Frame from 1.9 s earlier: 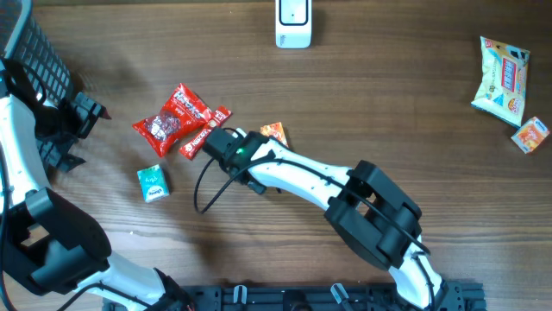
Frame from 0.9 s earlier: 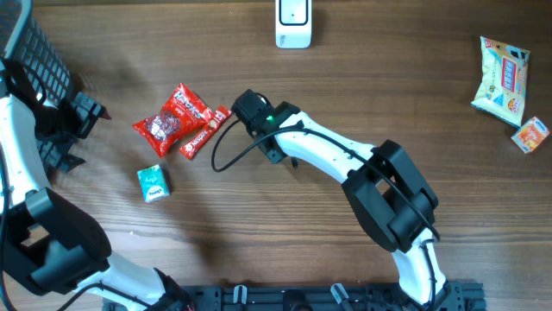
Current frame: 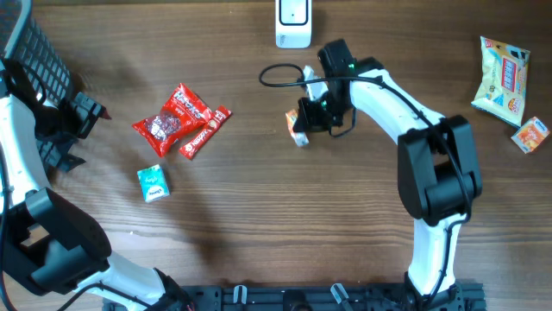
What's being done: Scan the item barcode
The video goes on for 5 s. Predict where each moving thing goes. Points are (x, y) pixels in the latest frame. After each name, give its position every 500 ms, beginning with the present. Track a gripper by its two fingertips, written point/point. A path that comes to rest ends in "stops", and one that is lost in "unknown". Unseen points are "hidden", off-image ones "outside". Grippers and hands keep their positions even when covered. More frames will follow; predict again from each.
robot's right gripper: (296, 130)/(298, 130) (303, 122)/(328, 128) (304, 102)/(332, 111) (398, 88)/(439, 103) (394, 127)/(430, 143) (323, 144)/(355, 143) (290, 148)/(330, 143) (294, 137)/(321, 137) (339, 126)/(359, 136) (404, 119)/(413, 127) (318, 138)/(319, 138)

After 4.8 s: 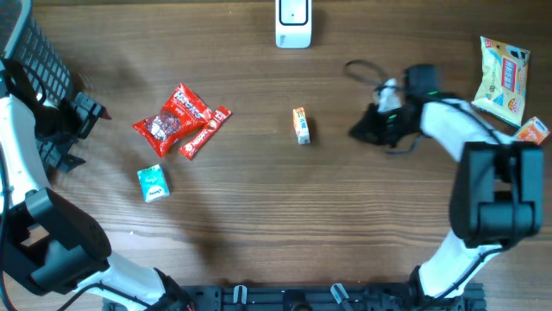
small orange tissue pack: (301, 125) (299, 126) (289, 127) (280, 127) (280, 127) (279, 128) (279, 128) (284, 127) (310, 69) hidden hidden
robot's right gripper: (349, 134)/(349, 134) (304, 136)/(304, 136) (303, 123)/(303, 123) (283, 139)/(283, 139) (289, 113)/(313, 120) (272, 132)/(293, 136) (278, 129)/(291, 132) (289, 130)/(290, 131) (322, 69)/(323, 69) (330, 5)/(332, 5) outside

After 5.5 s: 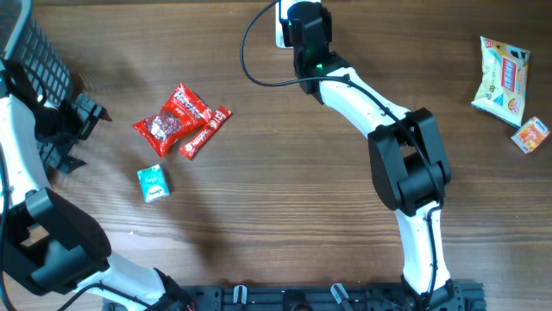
small orange tissue pack: hidden hidden hidden hidden (548, 145) (544, 166) (543, 171) (543, 171) hidden hidden hidden
robot's left gripper: (86, 160)/(110, 122) (86, 161)/(110, 123) (86, 160)/(110, 122) (86, 161)/(110, 123) (86, 161)/(110, 123) (86, 161)/(110, 123) (86, 160)/(110, 122) (107, 151)/(129, 115) (149, 134)/(183, 114) (138, 117)/(180, 107) (148, 121)/(189, 122)
robot's right gripper: (304, 5)/(306, 5) (341, 16)/(342, 16) (467, 21)/(469, 21) (541, 96)/(542, 98) outside outside outside (498, 31)/(519, 69) (423, 36)/(452, 65) stops

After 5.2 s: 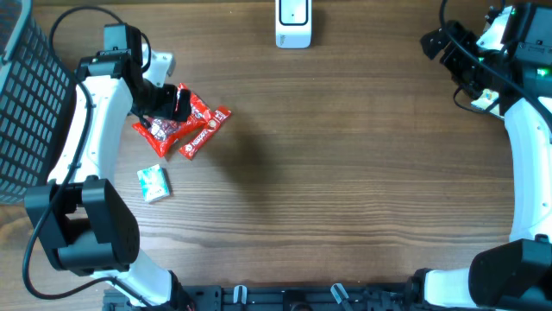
red Hacks candy bag: (173, 119) (173, 120) (173, 121) (174, 123) (176, 115) (184, 105) (210, 93) (243, 90) (272, 120) (276, 142) (276, 142)
robot's left gripper: (148, 105)/(188, 110) (161, 107)/(193, 123) (156, 116)/(184, 133) (161, 117)/(185, 132) (170, 122)/(172, 123) (185, 96)/(186, 96) (214, 82)/(214, 81) (252, 98)/(253, 98) (266, 133)/(272, 128) (251, 143)/(279, 127) (160, 109)/(180, 75)
robot's right gripper: (422, 40)/(452, 68) (422, 40)/(452, 68) (422, 40)/(452, 68) (422, 40)/(452, 68) (422, 40)/(452, 68) (422, 40)/(452, 68) (422, 40)/(452, 68) (422, 40)/(452, 68) (422, 40)/(452, 68) (422, 40)/(452, 68) (416, 35)/(439, 65)

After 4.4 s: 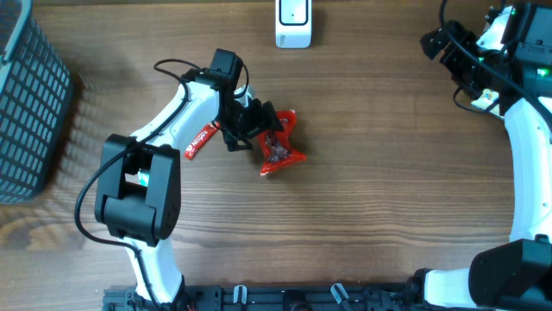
red Hacks candy bag: (276, 142) (276, 142) (276, 142) (276, 142) (276, 142) (279, 133) (282, 122) (285, 122) (276, 120) (266, 118) (262, 118)
robot's left gripper: (253, 145)/(281, 130) (186, 106)/(209, 76) (117, 135)/(133, 94) (96, 148)/(119, 109) stops
robot's right gripper: (422, 40)/(452, 68) (422, 37)/(449, 68) (316, 104)/(360, 105) (251, 152)/(288, 124) (243, 187)/(264, 152) (255, 195)/(269, 160) (277, 170)/(292, 140) (285, 149)/(299, 119) (283, 142)/(306, 114) (296, 132)/(300, 130) (288, 118)/(288, 118)

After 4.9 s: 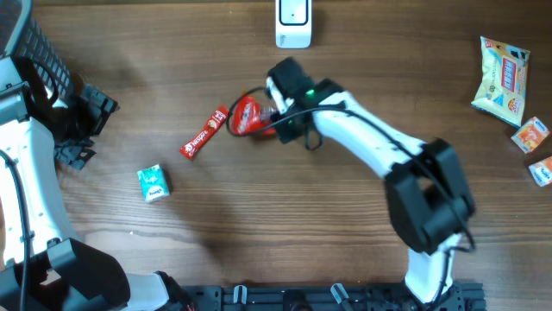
red Hacks candy bag: (258, 117) (280, 124) (285, 126) (287, 124) (289, 121) (292, 116) (281, 122) (278, 124) (278, 124) (277, 130) (269, 131)
robot's right gripper: (287, 126)/(287, 126) (297, 101)/(297, 101) (252, 135)/(287, 122) (252, 156)/(281, 138) (265, 139)/(277, 132) (278, 137)/(278, 137) (260, 93)/(260, 93) (281, 76)/(323, 66) (267, 107)/(302, 102) (274, 121)/(310, 126) (263, 122)/(297, 137)

